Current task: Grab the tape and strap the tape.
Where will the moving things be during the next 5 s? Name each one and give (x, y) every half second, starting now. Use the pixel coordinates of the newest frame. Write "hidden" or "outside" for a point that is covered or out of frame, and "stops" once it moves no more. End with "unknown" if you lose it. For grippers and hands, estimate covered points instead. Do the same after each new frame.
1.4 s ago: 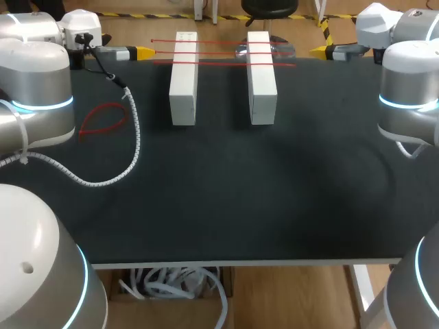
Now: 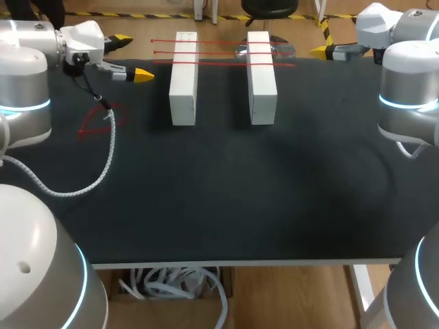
robot's left gripper: (140, 56) (151, 59) (157, 61) (158, 56) (160, 52) (159, 52) (153, 57) (154, 61) (160, 59) (157, 59) (154, 59)

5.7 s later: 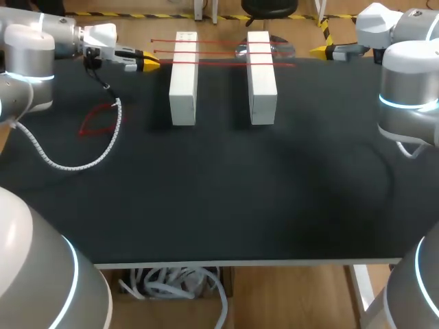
red zip tie: (225, 64) (225, 64) (225, 63) (226, 60) (230, 50) (240, 34) (248, 20) (254, 12) (257, 7) (261, 3) (268, 1)
robot's left gripper: (155, 61) (155, 61) (155, 59) (156, 49) (167, 36) (178, 25) (184, 18) (190, 14) (190, 11) (191, 5) outside

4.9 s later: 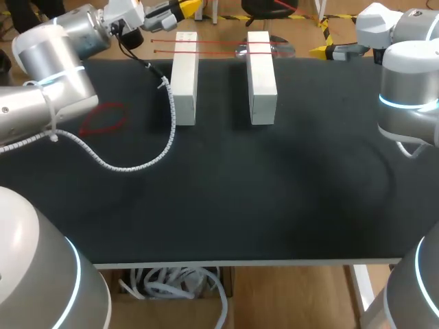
red zip tie: (267, 1) (273, 1) stops
robot's right gripper: (333, 35) (333, 35) (333, 35) (333, 35) (333, 36) (332, 33) (325, 39) (334, 43) (328, 42) (328, 38) (326, 39)

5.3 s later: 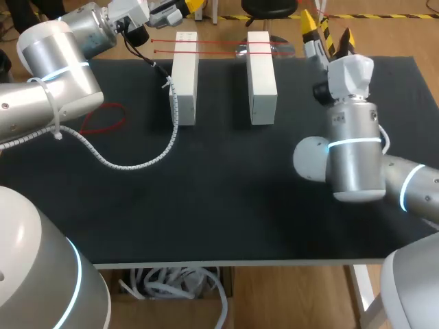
robot's right gripper: (328, 22) (332, 15) (318, 23) (321, 24) (323, 24) (322, 25) (330, 23) (333, 27) (329, 14) (327, 6) (330, 3)

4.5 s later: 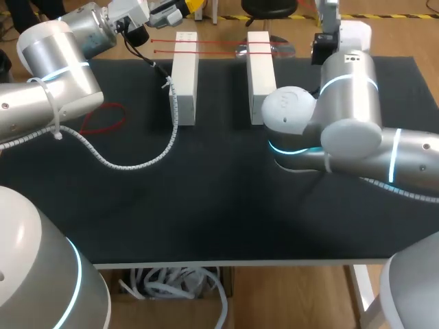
red zip tie: (276, 1) (276, 1) (276, 1) (276, 1) (276, 1) (276, 1) (276, 1) (280, 1) (284, 1) stops
robot's right gripper: (327, 6) (330, 3) (329, 3) (332, 5) (337, 4) (337, 1) (336, 1) (336, 2) (334, 4) (330, 5) (327, 9)

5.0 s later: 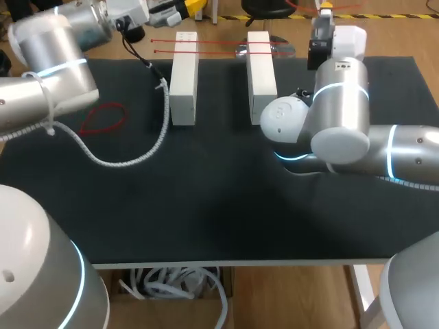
red zip tie: (286, 2) (278, 8) (275, 17) (272, 24) (268, 29) (260, 40) (263, 41) (267, 42) (270, 43) (272, 40) (274, 38)
robot's right gripper: (327, 9) (326, 12) (326, 17) (325, 17) (321, 19) (304, 24) (305, 25) (306, 25) (305, 22) (308, 20) (309, 20)

